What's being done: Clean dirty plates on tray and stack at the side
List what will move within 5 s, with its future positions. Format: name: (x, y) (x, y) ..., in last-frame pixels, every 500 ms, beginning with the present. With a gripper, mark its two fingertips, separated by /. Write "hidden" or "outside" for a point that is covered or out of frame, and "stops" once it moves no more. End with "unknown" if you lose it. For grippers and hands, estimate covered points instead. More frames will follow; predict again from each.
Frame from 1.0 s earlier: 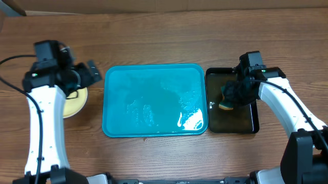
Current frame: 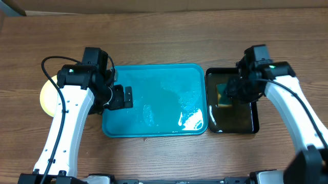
robot's left gripper: (105, 109)/(132, 105) (99, 111)/(127, 108) (95, 119)/(124, 118) (95, 120)/(124, 119) (95, 120)/(124, 119) (95, 120)/(124, 119) (95, 120)/(124, 119) (95, 121)/(124, 119) (95, 121)/(124, 119) (95, 121)/(124, 119) (92, 120)/(119, 117)
robot's right gripper: (224, 94)/(236, 96) (227, 95)/(255, 98) (234, 104)/(262, 109) (232, 104)/(260, 110) (246, 98)/(272, 106) (256, 100)/(281, 105) (244, 102)/(270, 104) stops

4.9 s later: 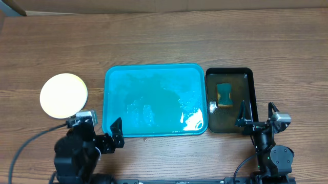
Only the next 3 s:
robot's left gripper: (91, 121)/(119, 119) (92, 108)/(119, 107) (99, 105)/(126, 108) stops

